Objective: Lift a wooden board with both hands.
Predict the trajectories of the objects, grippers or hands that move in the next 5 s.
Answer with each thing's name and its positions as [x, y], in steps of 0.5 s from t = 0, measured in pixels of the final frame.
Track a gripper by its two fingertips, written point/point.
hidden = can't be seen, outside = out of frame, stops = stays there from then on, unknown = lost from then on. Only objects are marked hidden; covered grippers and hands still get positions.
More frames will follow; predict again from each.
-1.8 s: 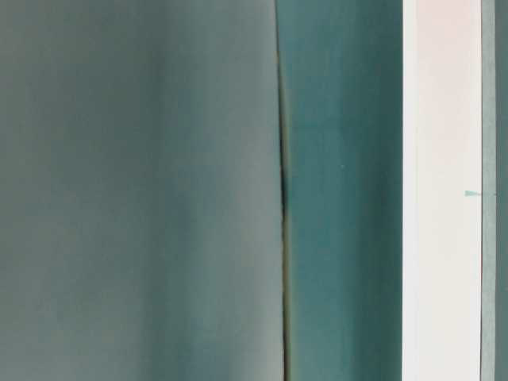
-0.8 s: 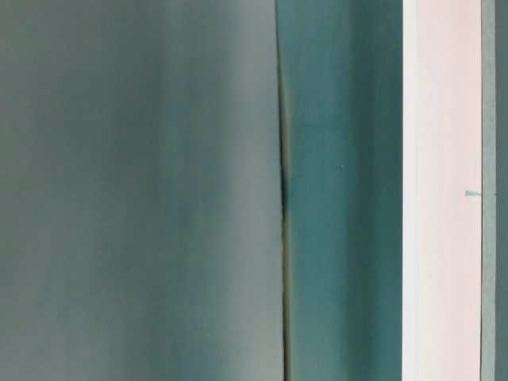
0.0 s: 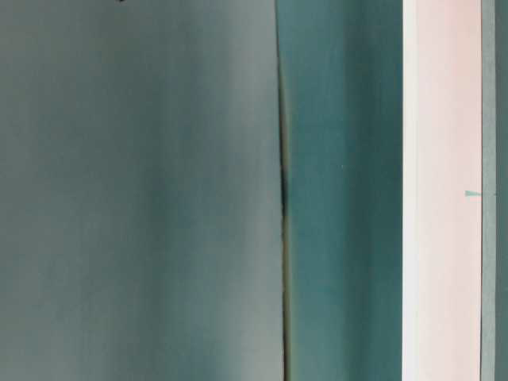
white wooden board: [442, 192] [442, 192] [442, 192] [442, 192] [442, 192] [442, 192] [442, 192] [440, 192] [390, 192] [303, 189] [211, 185]
left gripper: outside outside outside outside [403, 374]/[401, 379] [428, 371]/[441, 379] [450, 369]/[468, 379] [451, 369]/[461, 378] [398, 372]/[408, 379] [309, 374]/[319, 379] [218, 375]/[229, 379]
right gripper: outside outside outside outside [409, 0]/[406, 0] [434, 1]/[439, 0] [452, 1]/[464, 0] [452, 0]/[461, 0] [400, 0]/[410, 0] outside outside

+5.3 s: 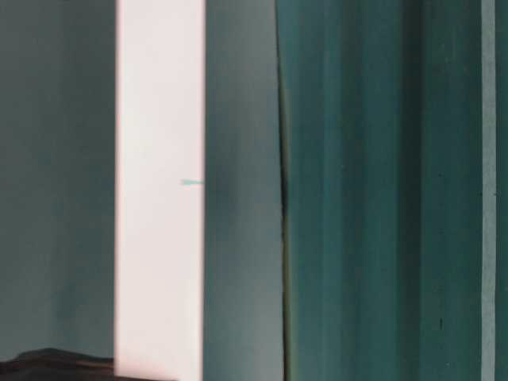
white wooden board: [160, 183] hidden hidden hidden hidden hidden [52, 175] [117, 176] [222, 180] [300, 188] [362, 190]
left gripper: [167, 375]/[178, 379] outside outside outside outside outside [68, 360]/[78, 370] [130, 360]/[139, 369] [231, 359]/[239, 368] [314, 363]/[323, 371] [377, 365]/[386, 373]
right gripper: outside outside outside outside outside outside outside outside [233, 0]/[243, 0] [308, 2]/[318, 0] [369, 2]/[378, 0]

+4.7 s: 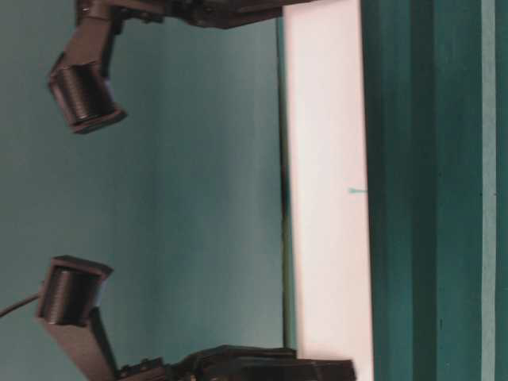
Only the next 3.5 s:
white wooden board: [329, 190] [385, 189] [418, 192] [433, 193] [438, 191] stops
left gripper: [346, 364]/[355, 372] [399, 365]/[409, 374] [434, 370]/[443, 378] [446, 369]/[455, 377] [449, 368]/[458, 375] [449, 368]/[458, 375] [447, 368]/[458, 378] [433, 379]/[444, 379]
right gripper: [333, 3]/[343, 0] [393, 1]/[403, 0] [429, 1]/[438, 0] [448, 1]/[457, 0] [455, 1]/[464, 0] [456, 1]/[464, 0] [452, 11]/[462, 0] [435, 16]/[444, 0]

